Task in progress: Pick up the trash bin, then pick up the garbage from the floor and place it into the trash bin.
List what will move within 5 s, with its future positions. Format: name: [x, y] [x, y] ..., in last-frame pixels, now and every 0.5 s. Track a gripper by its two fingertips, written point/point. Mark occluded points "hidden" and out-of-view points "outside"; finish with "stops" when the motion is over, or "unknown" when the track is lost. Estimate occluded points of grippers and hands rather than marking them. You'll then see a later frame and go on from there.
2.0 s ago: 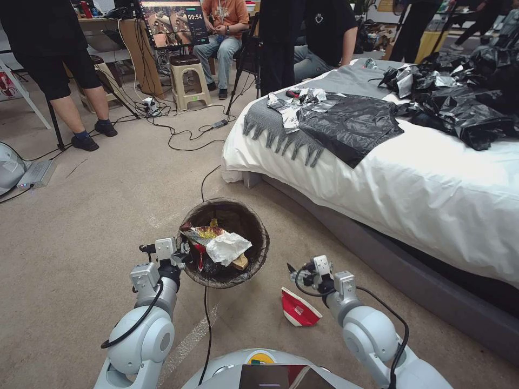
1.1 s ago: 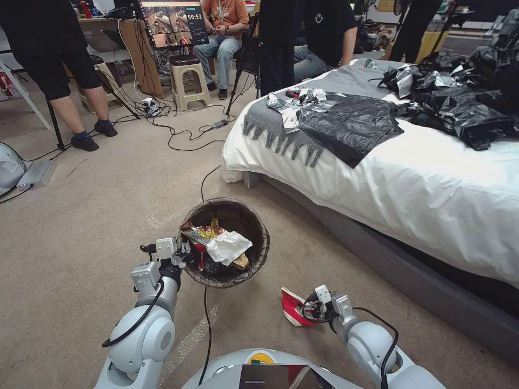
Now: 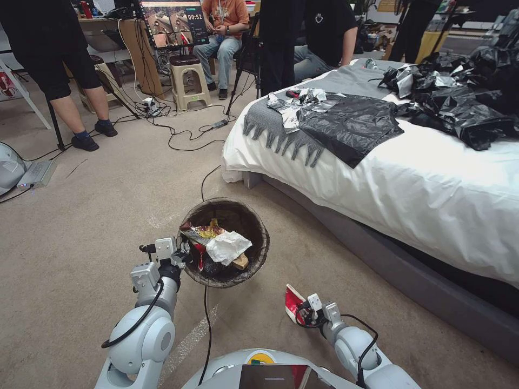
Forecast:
trash bin with dark liner: [224, 242] [224, 243] [225, 245] [227, 252] [228, 259] stops
crushed red and white paper cup: [298, 306] [300, 303] [298, 260] [285, 212] [259, 202] [233, 235] [231, 245] [233, 252] stops
robot's left gripper: [187, 233]/[188, 232] [187, 232]/[189, 232] [187, 233]/[189, 233] [191, 243]/[192, 243] [191, 248]/[193, 248] [193, 250]/[194, 250] stops
robot's right gripper: [304, 304]/[297, 307] [301, 305]/[301, 305] [299, 278]/[299, 278] [292, 200]/[292, 200] [265, 204]/[265, 204] [238, 237]/[237, 238] [236, 245]/[235, 246] [237, 247]/[236, 248] [243, 242]/[228, 255] [251, 237]/[225, 261] [266, 206]/[235, 231]

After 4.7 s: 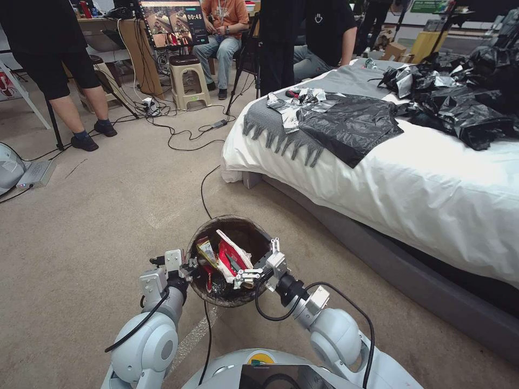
trash bin with dark liner: [231, 261] [230, 259] [228, 257] [227, 256] [228, 255] [228, 255] [227, 253] [227, 257] [226, 267] [223, 267] [221, 266]
crushed red and white paper cup: [233, 254] [231, 253] [230, 252] [230, 251] [231, 250] [230, 250] [229, 248] [228, 254] [225, 264] [221, 264] [220, 263]
robot's left gripper: [196, 250]/[197, 250] [195, 250]/[196, 250] [191, 248]/[193, 247] [191, 245]/[193, 245] [191, 245]/[193, 245] [191, 245]/[193, 245] [191, 244]/[193, 244] [191, 245]/[193, 245] [194, 262]/[195, 262] [192, 269]/[194, 269] [190, 270]/[196, 268]
robot's right gripper: [254, 230]/[226, 254] [286, 196]/[251, 214] [300, 202]/[264, 212] stops

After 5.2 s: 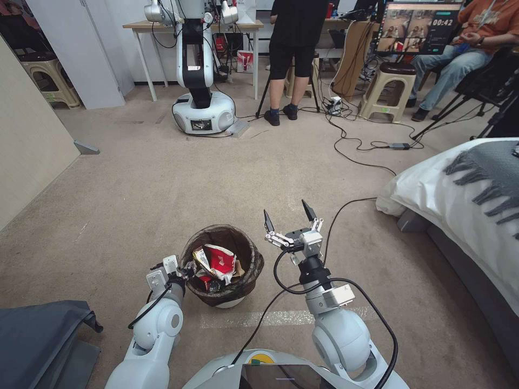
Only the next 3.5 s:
robot's left gripper: [188, 271]/[199, 267] [180, 273]/[206, 263] [173, 247]/[204, 240] [154, 215]/[191, 211] stops
robot's right gripper: [302, 202]/[267, 212] [300, 203]/[265, 213] [299, 202]/[264, 212] [313, 199]/[277, 207] [327, 206]/[291, 210] stops

